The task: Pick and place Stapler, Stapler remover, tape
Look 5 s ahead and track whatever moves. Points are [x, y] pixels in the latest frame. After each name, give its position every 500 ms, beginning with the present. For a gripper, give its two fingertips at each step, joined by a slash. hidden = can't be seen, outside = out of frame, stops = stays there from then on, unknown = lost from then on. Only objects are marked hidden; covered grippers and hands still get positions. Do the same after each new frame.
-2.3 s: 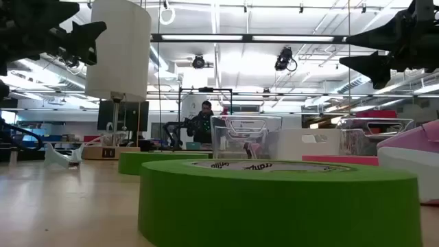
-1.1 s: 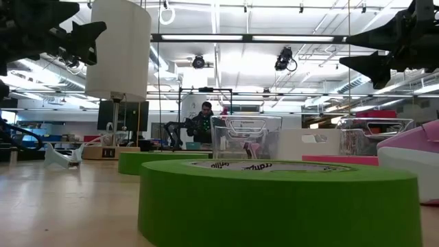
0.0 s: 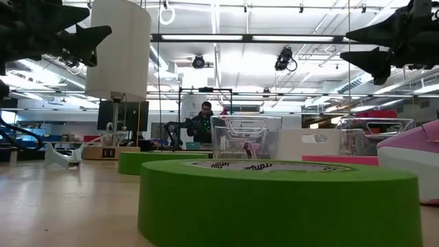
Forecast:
pink tape roll: [344, 166] [344, 166] [344, 166] [344, 166] [344, 166] [344, 166] [346, 166] [349, 167] [350, 167] [343, 149] [323, 83]
robot's left gripper: [109, 29]/[88, 13] [113, 34]/[97, 19] stops
robot's right gripper: [345, 36]/[340, 55] [351, 17]/[346, 40] [332, 36]/[331, 57] [288, 71]/[293, 79] [314, 87]/[312, 99] [347, 139]/[344, 145] [348, 159]/[345, 162] [342, 152]/[339, 160] [349, 172]/[345, 175] [344, 172]/[343, 173] [315, 78]/[314, 80]

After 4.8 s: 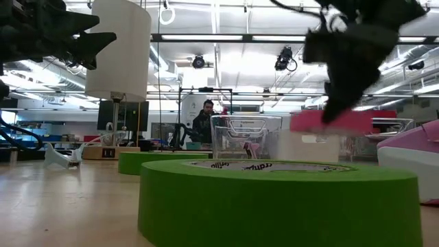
pink tape roll: [331, 123] [328, 71] [345, 96] [351, 120] [356, 142] [361, 158] stops
robot's right gripper: [323, 120]/[322, 123] [319, 71]/[320, 72] [328, 103]/[330, 104] [340, 124]/[343, 124] [339, 129]/[343, 129] [334, 126]/[347, 128] [300, 74]/[304, 87] [348, 62]/[349, 85] outside outside outside

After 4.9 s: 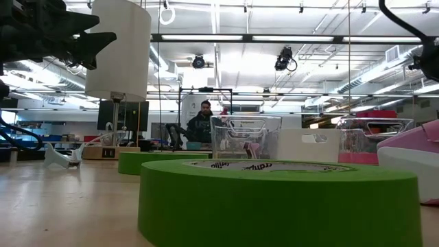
dark staple remover: hidden hidden hidden hidden hidden [326, 89] [304, 106] hidden hidden hidden hidden
robot's right gripper: outside outside outside outside [407, 109]/[417, 111] [312, 83]/[318, 85] [299, 102]/[305, 103] [294, 118]/[300, 119] [286, 115]/[300, 118] [266, 76]/[274, 88] [265, 71]/[271, 82]

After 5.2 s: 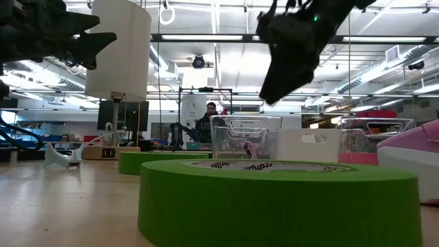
pink staple remover: [252, 153] [252, 153] [252, 153] [252, 153] [252, 153] [248, 151] [242, 150] [237, 152] stops
robot's right gripper: [261, 99]/[267, 105] [249, 125]/[255, 127] [245, 135]/[251, 136] [241, 138]/[248, 138] [241, 151]/[247, 150] [247, 153]/[247, 153] [240, 114]/[240, 114] [241, 122]/[244, 123] [232, 128]/[241, 128] [230, 134]/[240, 133] [231, 148]/[241, 146]

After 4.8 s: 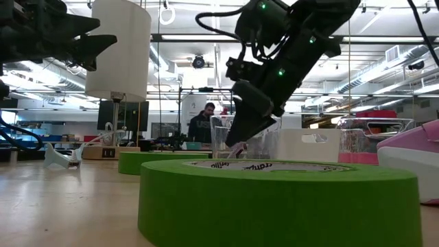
pink staple remover: [237, 152] [239, 154] [246, 152] hidden hidden hidden hidden hidden hidden [264, 112] [285, 94]
robot's right gripper: [227, 144]/[238, 142] [232, 154]/[243, 151] [240, 158]/[240, 158] [242, 125]/[242, 125] [271, 123]/[270, 138] [261, 133]/[269, 144] [253, 153]/[264, 161] [251, 173]/[262, 176] [257, 167]/[259, 168] [279, 108]/[280, 108] [294, 96]/[295, 96]

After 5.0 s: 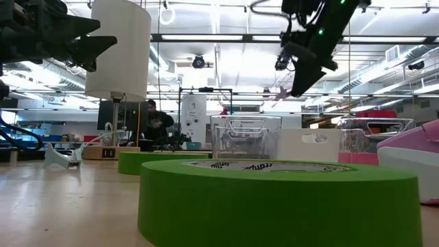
pink staple remover: [285, 94] [292, 108] [307, 124] hidden hidden hidden hidden hidden hidden hidden hidden
green tape roll: [163, 164] [163, 164] [163, 164] [163, 164] [163, 164] [163, 164] [163, 164] [163, 164] [163, 159] [176, 129] [189, 99]
robot's left gripper: [114, 39]/[99, 25] [114, 39]/[99, 25] [115, 39]/[99, 25] [114, 37]/[99, 21] [122, 40]/[111, 23] [155, 39]/[138, 21] [162, 99]/[137, 86] [161, 143]/[142, 142] [146, 153]/[124, 150] [141, 176]/[121, 176] [181, 111]/[174, 109]
robot's right gripper: [294, 96]/[295, 96] [299, 109]/[300, 109] [302, 120]/[311, 119] [299, 119]/[309, 118] [284, 112]/[293, 113] [268, 101]/[276, 105] stops

